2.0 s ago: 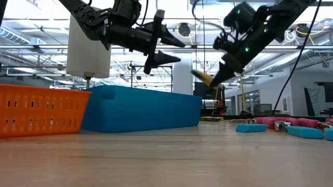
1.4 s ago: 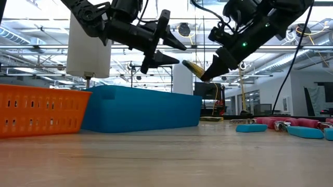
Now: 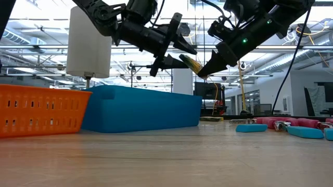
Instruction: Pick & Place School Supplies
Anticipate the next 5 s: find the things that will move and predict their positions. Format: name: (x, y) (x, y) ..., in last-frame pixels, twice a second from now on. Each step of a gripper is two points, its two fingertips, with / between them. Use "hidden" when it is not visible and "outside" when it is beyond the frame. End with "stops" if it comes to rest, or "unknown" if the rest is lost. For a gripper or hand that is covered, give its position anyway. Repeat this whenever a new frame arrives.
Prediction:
yellow crayon box: (194, 66) (194, 66) (193, 60) (190, 49) (145, 36) (99, 23) (17, 8) hidden hidden hidden hidden
robot's left gripper: (189, 66)/(197, 54) (191, 64)/(193, 60) (183, 53)/(186, 49) (181, 43)/(181, 41) (181, 41)/(182, 40) (154, 25)/(154, 23) outside outside outside outside outside
robot's right gripper: (201, 74)/(202, 73) (201, 74)/(202, 73) (202, 69)/(204, 70) (202, 53)/(203, 54) (205, 59)/(207, 60) (209, 64)/(212, 65) stops

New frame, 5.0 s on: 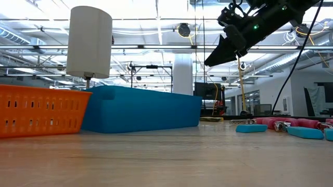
yellow crayon box: (212, 119) (212, 119) (212, 119) (212, 119) (212, 119) (212, 119) (212, 119) (212, 119) (213, 120) (217, 120) (220, 120)
robot's left gripper: outside outside outside outside outside outside (154, 35)/(153, 28) (153, 50)/(154, 47) (147, 57)/(149, 54) stops
robot's right gripper: (207, 62)/(211, 64) (207, 62)/(211, 64) (207, 62)/(211, 64) (207, 62)/(211, 64) (207, 62)/(211, 64) (205, 59)/(209, 61) (205, 60)/(208, 62) (206, 93)/(214, 94) (205, 110)/(213, 110) (214, 115)/(222, 115) (215, 109)/(222, 111)

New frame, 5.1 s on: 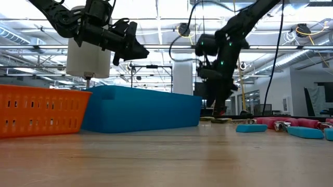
yellow crayon box: (221, 121) (221, 121) (221, 121) (223, 121) (225, 122) (230, 119) (232, 117) (232, 117) (230, 118) (232, 122) (230, 121)
robot's right gripper: (212, 103)/(219, 105) (215, 110)/(221, 107) (229, 114)/(234, 110) (242, 116)/(247, 112) (235, 115)/(234, 113) (237, 123)/(235, 120) (241, 124)/(238, 122) (238, 118)/(237, 116) (231, 102)/(231, 102) (232, 105)/(231, 104) (243, 122)/(241, 122)

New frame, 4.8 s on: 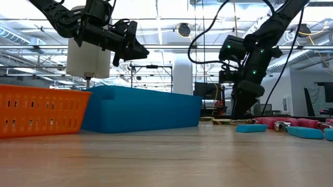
yellow crayon box: (232, 122) (227, 120) (226, 122) (225, 111) (216, 94) (200, 72) (198, 65) (196, 60) stops
robot's left gripper: (148, 56)/(150, 53) (148, 56)/(150, 53) (148, 56)/(150, 53) (148, 56)/(150, 53) (148, 56)/(151, 52) (158, 43)/(159, 38) (157, 51)/(161, 41) (180, 60)/(188, 43) (181, 61)/(189, 46) (183, 60)/(189, 49) (185, 56)/(187, 51)
robot's right gripper: (236, 117)/(234, 116) (247, 124)/(244, 124) (247, 125)/(245, 124) (236, 112)/(234, 112) (223, 92)/(222, 92) (207, 72)/(207, 72) (206, 68)/(207, 65) (205, 65)/(205, 62) stops

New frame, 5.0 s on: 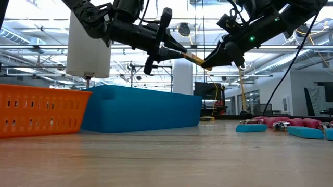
yellow crayon box: (196, 60) (195, 52) (192, 38) (189, 24) (100, 8) hidden hidden hidden hidden hidden hidden
robot's left gripper: (185, 56)/(187, 51) (184, 52)/(186, 49) (183, 50)/(184, 48) (177, 19)/(177, 15) outside outside outside outside outside outside (166, 18)/(166, 15)
robot's right gripper: (204, 64)/(205, 61) (203, 61)/(207, 60) (214, 53)/(217, 53) (223, 55)/(227, 57) (219, 63)/(224, 65) (213, 64)/(218, 66) stops

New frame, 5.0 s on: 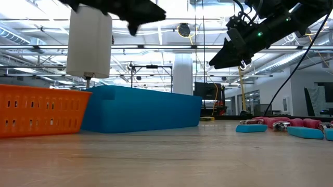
yellow crayon box: (207, 119) (207, 119) (207, 119) (206, 119) (206, 119) (209, 119) (215, 119) (221, 119) (227, 120) stops
robot's left gripper: (166, 18)/(166, 15) (163, 76)/(167, 71) (157, 83)/(164, 79) (161, 79)/(170, 73) (168, 74)/(176, 67) stops
robot's right gripper: (211, 63)/(216, 66) (216, 73)/(221, 75) (217, 77)/(224, 78) (204, 97)/(211, 98) (201, 111)/(208, 110) (210, 116)/(215, 117) (223, 108)/(228, 105) (215, 112)/(222, 113) (231, 116)/(238, 116) (236, 110)/(237, 107) (238, 116)/(239, 112)

